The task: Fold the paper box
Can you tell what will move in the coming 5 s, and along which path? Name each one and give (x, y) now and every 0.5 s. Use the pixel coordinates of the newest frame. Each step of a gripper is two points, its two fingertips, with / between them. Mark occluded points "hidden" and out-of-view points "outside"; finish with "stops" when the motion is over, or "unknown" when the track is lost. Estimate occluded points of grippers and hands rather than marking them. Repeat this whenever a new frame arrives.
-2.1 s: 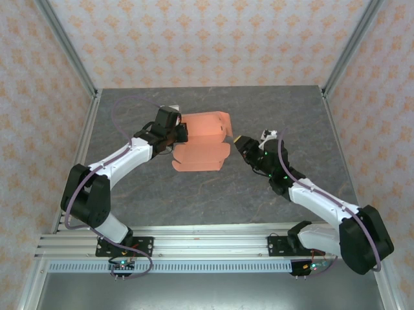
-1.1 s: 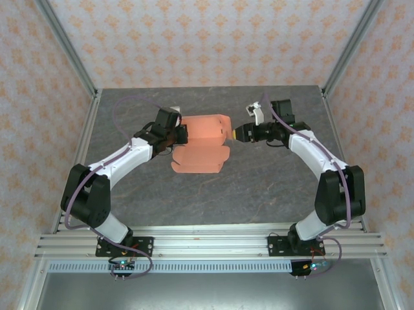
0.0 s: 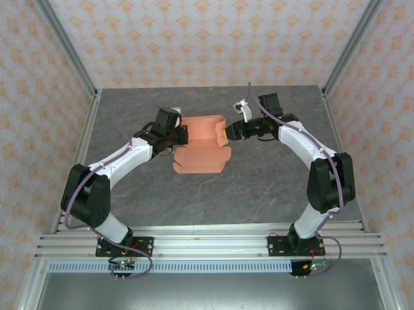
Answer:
salmon-pink paper box: (202, 144) (202, 143) (204, 143) (204, 143) (204, 143) (202, 144) (199, 157) (198, 162) (197, 165) (209, 165) (211, 167)
robot's left gripper: (184, 133)/(185, 133) (184, 133)/(185, 133) (184, 134)/(185, 134) (185, 133)/(186, 133) (186, 132)/(187, 132) (183, 134)/(184, 134) (184, 142)/(185, 143) (185, 160)/(186, 160) (186, 159)/(187, 160) (198, 150)/(200, 153) (211, 153)/(213, 160)
robot's right gripper: (223, 134)/(229, 131) (218, 132)/(224, 129) (221, 128)/(224, 127) (224, 126)/(225, 125) (225, 125)/(228, 125) (215, 129)/(230, 125) (220, 129)/(239, 127) (236, 144)/(254, 142) (239, 146)/(258, 144) (245, 146)/(264, 144) (253, 153)/(273, 151)

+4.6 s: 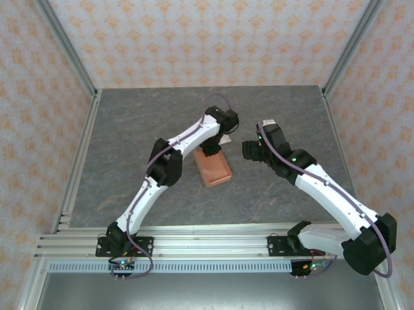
salmon-pink paper box: (212, 165) (211, 167) (210, 168) (210, 170) (203, 169) (197, 168) (195, 168) (195, 168) (195, 168) (200, 165) (206, 164)
robot's left gripper: (203, 151)/(204, 154) (211, 152)/(213, 161) (217, 144)/(222, 156) (195, 120)/(207, 127) (158, 134)/(172, 134) (147, 137)/(160, 136) (155, 145)/(168, 142) (177, 147)/(188, 147) (185, 146)/(188, 146) (196, 142)/(196, 142) (219, 141)/(219, 142)
robot's right gripper: (248, 145)/(268, 144) (253, 153)/(273, 151) (252, 154)/(272, 153) (229, 183)/(243, 183) (213, 188)/(221, 189) (209, 178)/(222, 177) (211, 153)/(220, 152) (214, 156)/(224, 155) (220, 156)/(230, 154) (233, 153)/(245, 153) (237, 168)/(245, 170)

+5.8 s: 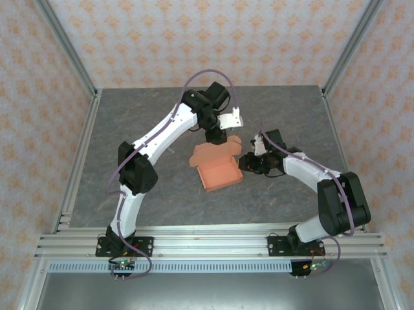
robot's left gripper: (222, 135)/(223, 141) (221, 128)/(224, 138) (217, 122)/(222, 133) (211, 123)/(216, 134) (201, 126)/(207, 137) (193, 127)/(201, 137) (190, 127)/(198, 136) (185, 125)/(195, 132) (164, 134)/(176, 138) (154, 145)/(166, 145) (149, 140)/(161, 139)
robot's right gripper: (239, 166)/(244, 167) (236, 168)/(240, 168) (236, 168)/(239, 168) (236, 168)/(238, 168) (238, 167)/(240, 167) (238, 166)/(240, 166) (239, 167)/(243, 166) (235, 166)/(245, 164) (234, 164)/(247, 163) (228, 199)/(240, 196) (209, 201)/(220, 198)

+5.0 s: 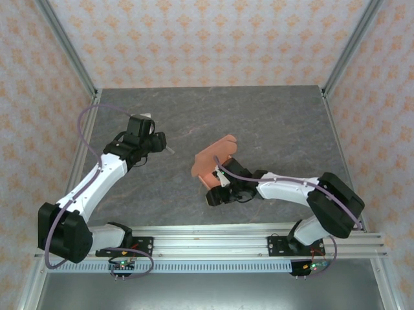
salmon-pink paper box: (219, 164) (216, 156) (215, 154) (215, 153) (216, 152) (217, 150) stops
robot's left gripper: (148, 140)/(161, 138) (148, 143)/(160, 140) (172, 168)/(184, 170) (187, 175)/(198, 183) (193, 173)/(202, 180) (199, 172)/(204, 176) (202, 173)/(204, 174) (197, 172)/(205, 178) (192, 161)/(202, 164) (196, 156)/(205, 156) (170, 152)/(182, 151)
robot's right gripper: (209, 200)/(219, 197) (198, 186)/(209, 183) (225, 170)/(236, 168) (232, 167)/(241, 167) (235, 166)/(239, 166) (235, 166)/(238, 165) (235, 164)/(239, 164) (230, 160)/(241, 159) (235, 162)/(248, 160) (239, 172)/(250, 171) (235, 162)/(247, 161)

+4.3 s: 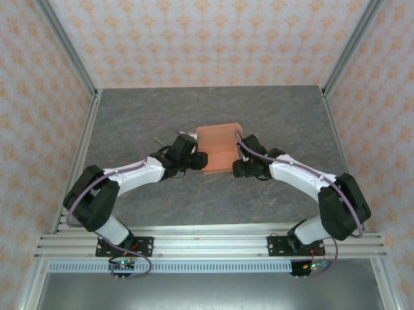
thin grey-green pen: (164, 145) (164, 145) (164, 145) hidden hidden hidden hidden hidden hidden (216, 161) (216, 161)
robot's left gripper: (195, 157)/(205, 158) (189, 157)/(200, 157) (152, 150)/(165, 146) (159, 147)/(169, 145) (166, 146)/(168, 145) (186, 149)/(188, 149) (221, 159)/(221, 160) (215, 158)/(216, 161) (213, 147)/(217, 155) (170, 144)/(184, 151) (179, 143)/(193, 149)
robot's right gripper: (238, 170)/(250, 168) (237, 168)/(249, 167) (232, 158)/(244, 157) (229, 156)/(241, 154) (230, 157)/(241, 155) (239, 154)/(253, 154) (257, 151)/(272, 153) (257, 153)/(273, 156) (252, 146)/(265, 148) (237, 144)/(249, 140) (235, 139)/(243, 134)

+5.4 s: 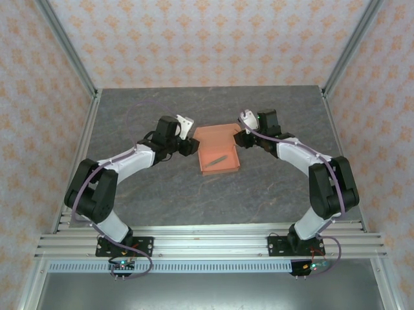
salmon-pink paper box: (217, 149) (217, 146) (217, 144) (216, 141) (213, 141) (212, 143) (211, 147) (211, 149) stops
thin grey-green pen: (216, 161) (215, 159) (216, 156) (214, 153) (211, 150) (212, 150) hidden (207, 151) (207, 152) (204, 150) (203, 150)
robot's left gripper: (188, 138)/(197, 143) (195, 137)/(196, 138) (197, 138)/(197, 138) (195, 136)/(195, 136) (192, 134)/(192, 134) (192, 140)/(192, 140) (192, 145)/(192, 145) (192, 148)/(192, 148) (191, 149)/(191, 149) stops
robot's right gripper: (235, 136)/(240, 133) (235, 136)/(237, 135) (235, 131)/(236, 131) (231, 128)/(232, 128) (226, 125)/(227, 125) (226, 130)/(226, 130) (226, 133)/(226, 133) (226, 137)/(227, 137) (226, 141)/(232, 140) (223, 143)/(235, 141) (225, 118)/(238, 118)

